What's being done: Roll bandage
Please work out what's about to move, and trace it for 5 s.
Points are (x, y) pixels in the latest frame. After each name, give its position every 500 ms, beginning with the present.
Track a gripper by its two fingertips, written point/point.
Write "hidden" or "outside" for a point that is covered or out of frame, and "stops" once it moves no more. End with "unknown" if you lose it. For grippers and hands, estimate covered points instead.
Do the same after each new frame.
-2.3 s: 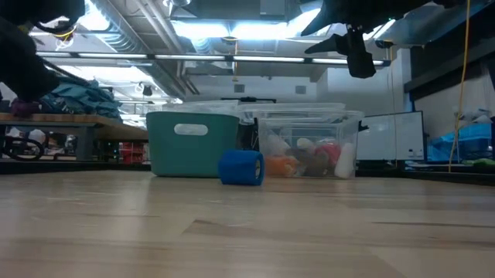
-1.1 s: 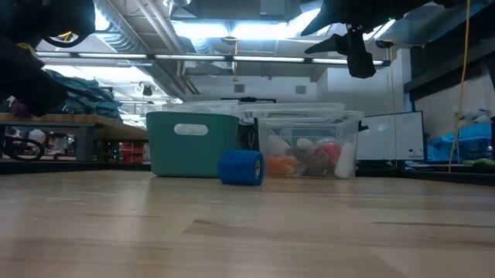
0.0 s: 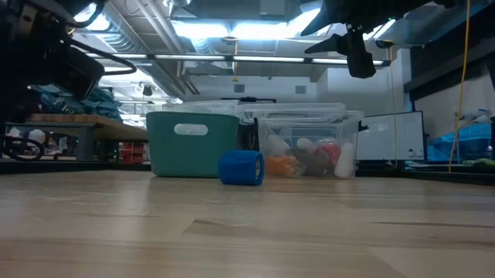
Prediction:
clear plastic zip bag: hidden hidden hidden hidden hidden hidden hidden (117, 127) (213, 120) (248, 104) (256, 84)
robot's left gripper: outside outside outside outside outside outside outside (146, 166)/(146, 166) (204, 121)/(204, 121) (230, 80)/(231, 80) (232, 71)/(232, 71)
robot's right gripper: (309, 48)/(305, 32) (309, 48)/(305, 32) (309, 48)/(305, 32) (309, 48)/(305, 32) (308, 48)/(305, 32) (305, 49)/(301, 33) (305, 49)/(301, 33) (303, 47)/(303, 34) (292, 34)/(296, 30) (273, 29)/(276, 36) (273, 14)/(272, 23)

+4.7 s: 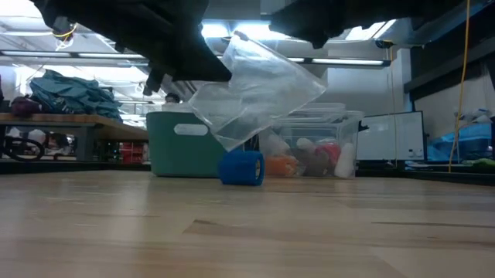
clear plastic zip bag: (253, 91) (258, 80) (261, 74) (261, 73) (262, 68) (262, 66) (264, 59) (285, 40) (291, 40) (280, 55) (271, 67)
robot's left gripper: (231, 76)/(231, 76) (235, 63)/(235, 63) (236, 61)/(236, 61) (236, 61)/(236, 61) (236, 57)/(236, 57) (237, 53)/(237, 53) (244, 44)/(247, 39) (252, 26)/(257, 1) outside outside outside
robot's right gripper: (273, 15)/(272, 24) (273, 11)/(272, 22) (274, 9)/(272, 20) (274, 9)/(272, 20) (272, 16)/(272, 25) (275, 25)/(274, 34) (275, 29)/(275, 30) (284, 44)/(283, 45) (290, 33)/(290, 33) (291, 29)/(291, 30) (285, 12)/(284, 13)

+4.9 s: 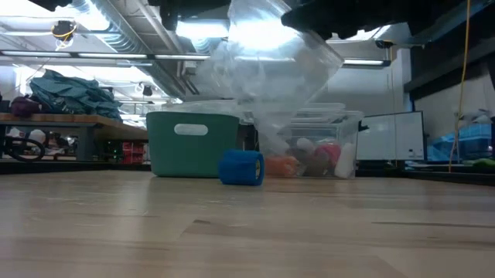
clear plastic zip bag: (271, 68) (270, 65) (269, 62) (270, 64) (271, 63) (269, 64) (270, 65) (275, 65) (287, 55) (293, 53) (294, 52)
robot's right gripper: (285, 14)/(285, 15) (286, 12)/(285, 12) (286, 12)/(285, 13) (286, 12)/(285, 13) (286, 12)/(285, 13) (286, 12)/(285, 13) (284, 16)/(280, 20) outside outside outside outside

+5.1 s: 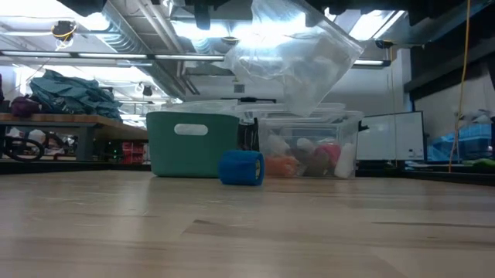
clear plastic zip bag: (295, 52) (294, 52) (283, 59) (286, 62) (290, 62) (296, 57) (288, 59) (271, 61) (267, 58) stops

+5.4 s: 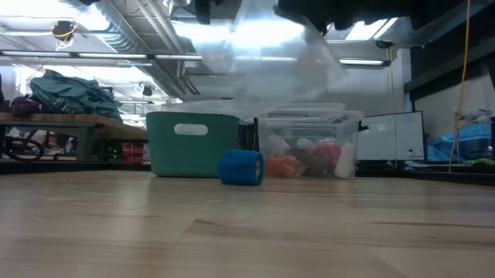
clear plastic zip bag: (265, 56) (264, 59) (268, 60) (268, 59) (270, 58) (269, 55) (268, 53) (260, 41) stops
robot's right gripper: outside/(278, 4) outside outside outside outside outside/(283, 2) outside outside stops

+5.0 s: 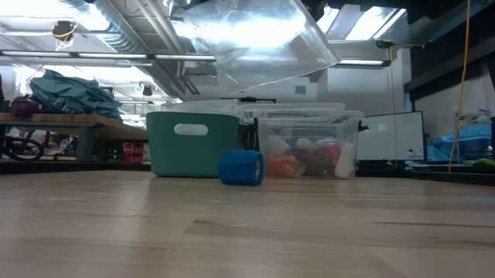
clear plastic zip bag: (260, 41) (258, 41) (257, 43) (260, 40) (261, 40) (265, 35) (262, 41) (256, 38) (249, 35) (251, 32) (254, 30)

